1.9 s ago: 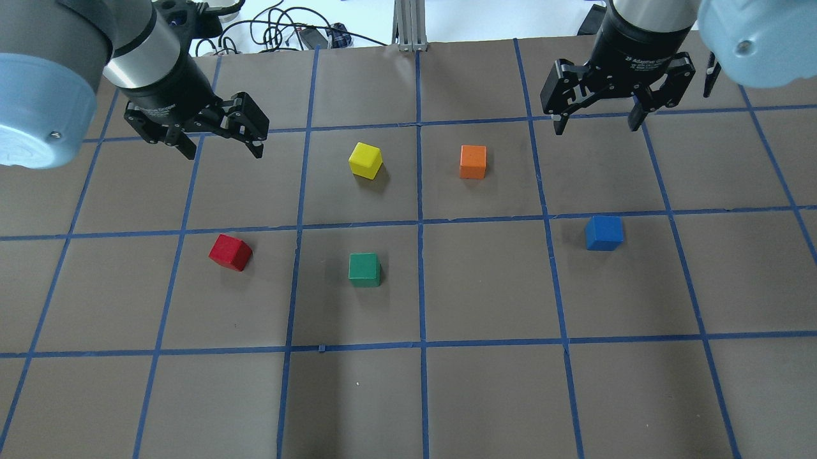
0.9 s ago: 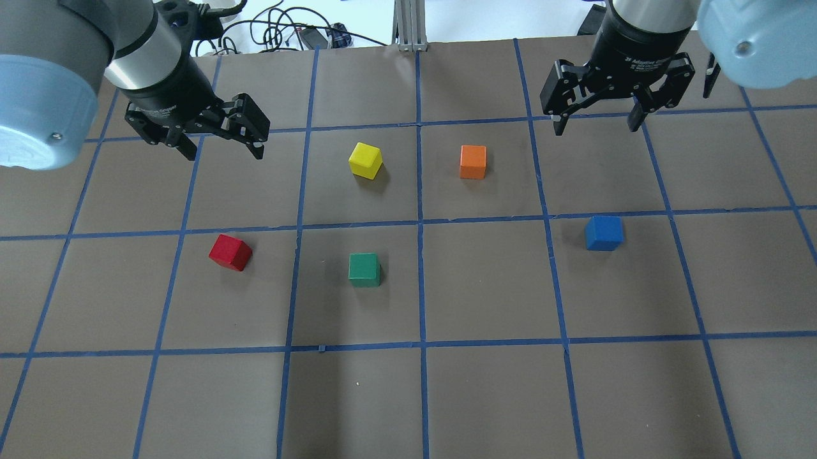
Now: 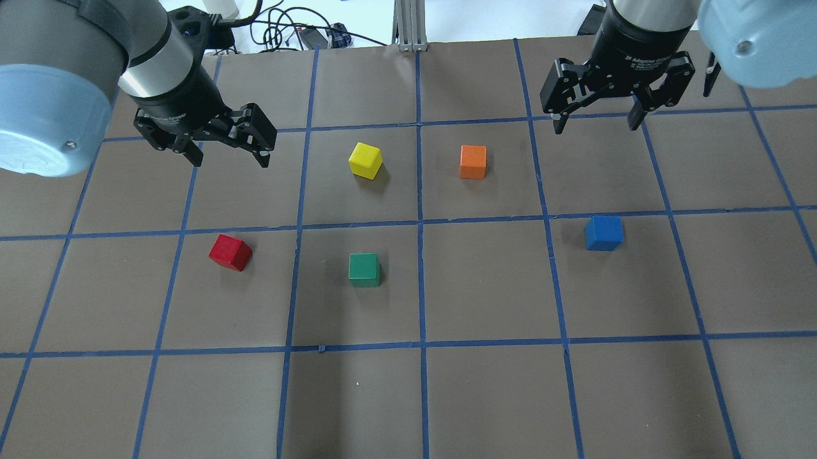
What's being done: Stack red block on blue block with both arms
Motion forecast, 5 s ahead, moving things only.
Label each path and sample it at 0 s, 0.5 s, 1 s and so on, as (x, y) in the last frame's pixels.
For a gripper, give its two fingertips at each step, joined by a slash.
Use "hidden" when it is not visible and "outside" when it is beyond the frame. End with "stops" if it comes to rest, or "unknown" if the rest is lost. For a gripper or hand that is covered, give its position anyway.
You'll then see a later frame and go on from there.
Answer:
red block: (231, 252) (231, 252) (231, 252) (231, 252) (231, 252) (229, 252) (243, 232) (285, 211) (366, 220) (440, 229) (444, 237)
robot's left gripper: (202, 162)/(264, 162) (199, 183)/(258, 186) (182, 206)/(232, 212) (198, 233)/(241, 244) (205, 242)/(245, 254) (212, 247)/(242, 257) (216, 231)/(240, 239) (274, 200)/(300, 205) (381, 200)/(409, 200) (427, 230)/(455, 230) (428, 241)/(460, 241)

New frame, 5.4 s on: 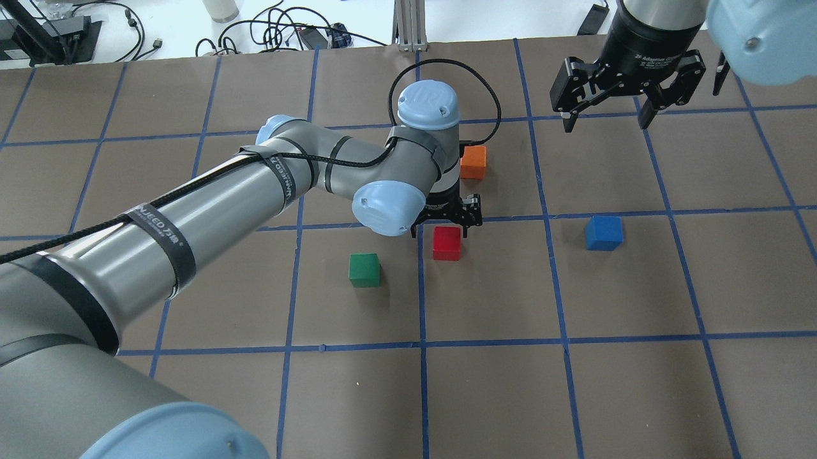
robot's left gripper: (414, 233)/(460, 232) (351, 186)/(398, 180) (270, 157)/(322, 154) (221, 154)/(279, 152) (211, 156)/(273, 154) (210, 166)/(272, 164) (209, 171)/(272, 168) (208, 174)/(270, 172) (207, 175)/(270, 173) (209, 184)/(271, 182) (209, 189)/(271, 187)
robot's right gripper: (569, 127)/(638, 124) (557, 136)/(624, 136) (497, 184)/(557, 187) (463, 210)/(516, 214) (445, 210)/(495, 216) (439, 212)/(486, 220) (421, 228)/(467, 238) (422, 239)/(467, 247) (423, 246)/(469, 249) (425, 246)/(466, 247) (439, 242)/(466, 243)

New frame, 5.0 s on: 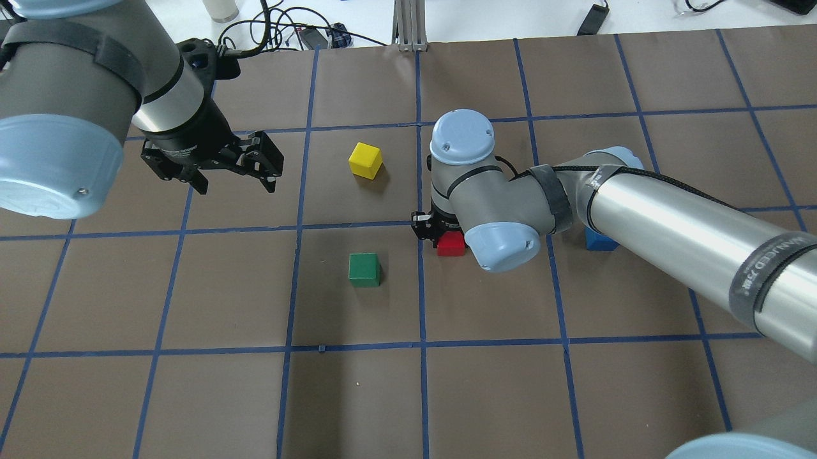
red block: (451, 240) (472, 224) (521, 199) (566, 194) (606, 201) (618, 212) (619, 222) stops
robot's left gripper: (209, 189)/(271, 187) (206, 185)/(268, 183) (209, 159)/(270, 156) (214, 151)/(274, 149) stops
robot's right gripper: (438, 243)/(465, 243) (455, 227)/(483, 228) (506, 201)/(536, 202) (554, 193)/(585, 194) (589, 201)/(620, 203) (606, 212)/(636, 216) (604, 221)/(634, 224) (603, 223)/(633, 226) (602, 223)/(633, 226) (600, 213)/(640, 218) (616, 147)/(668, 152)

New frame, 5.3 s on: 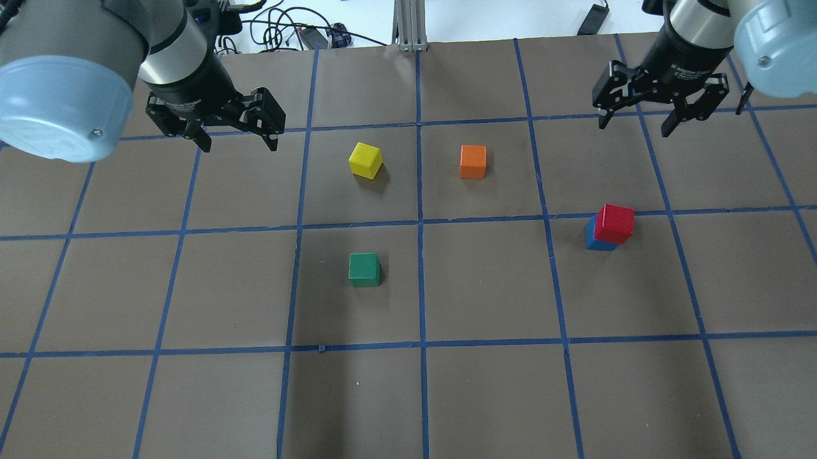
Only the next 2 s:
robot's right gripper: (605, 125)/(661, 132) (583, 135)/(647, 141) (567, 135)/(630, 138) (571, 128)/(637, 131) (558, 130)/(624, 131)

